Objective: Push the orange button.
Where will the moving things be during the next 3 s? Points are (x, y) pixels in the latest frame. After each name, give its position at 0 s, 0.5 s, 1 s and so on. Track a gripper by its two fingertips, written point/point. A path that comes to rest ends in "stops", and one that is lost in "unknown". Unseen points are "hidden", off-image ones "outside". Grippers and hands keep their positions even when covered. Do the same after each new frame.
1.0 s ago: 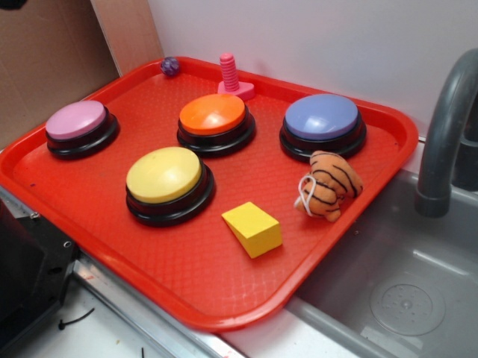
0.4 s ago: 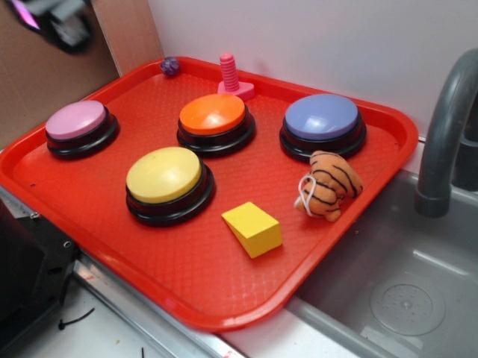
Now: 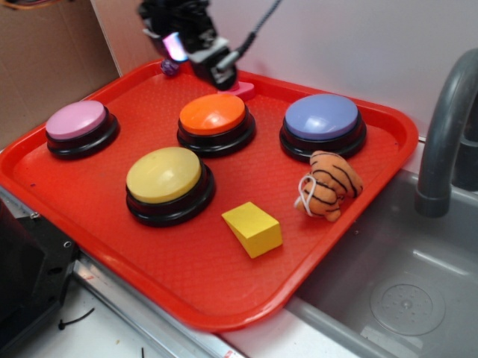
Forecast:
robot's right gripper: (178, 59)/(213, 77) (210, 79)/(245, 100) (200, 96)/(234, 118) (173, 74)/(207, 95) (146, 52)/(182, 72) (122, 38)/(159, 55) (106, 29)/(144, 46)

